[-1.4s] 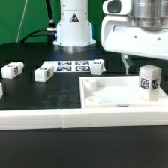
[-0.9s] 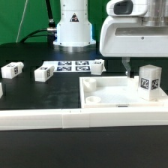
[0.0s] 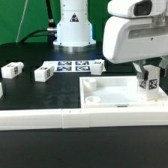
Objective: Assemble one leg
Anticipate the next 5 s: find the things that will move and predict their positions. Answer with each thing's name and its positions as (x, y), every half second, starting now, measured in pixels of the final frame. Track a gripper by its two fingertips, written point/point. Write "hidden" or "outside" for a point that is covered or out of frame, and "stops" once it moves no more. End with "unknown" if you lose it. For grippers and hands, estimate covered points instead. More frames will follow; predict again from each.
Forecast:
gripper: (145, 78)/(159, 76) (145, 78)/(158, 76) (143, 78)/(158, 78) (143, 77)/(156, 80) (138, 76)/(161, 81) (134, 77)/(166, 79) (134, 79)/(166, 77) (143, 79)/(157, 78) (142, 79)/(158, 79) (143, 77)/(156, 80) (141, 76)/(158, 82)

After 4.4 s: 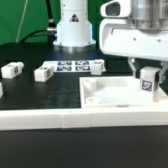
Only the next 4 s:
white square leg with tags: (150, 84) (150, 85) (150, 85) (150, 85) (150, 85) (149, 85) (150, 85) (148, 85) (144, 85)
white square tabletop: (122, 92) (122, 92) (122, 92) (122, 92) (122, 92) (121, 92) (122, 92) (120, 92) (116, 92)
gripper: (143, 78)/(157, 80) (144, 77)/(155, 81) (136, 74)/(165, 81) (132, 77)/(166, 79) (136, 80)/(166, 76) (141, 80)/(159, 76) (144, 78)/(158, 77) (142, 77)/(157, 79) (131, 76)/(152, 81)

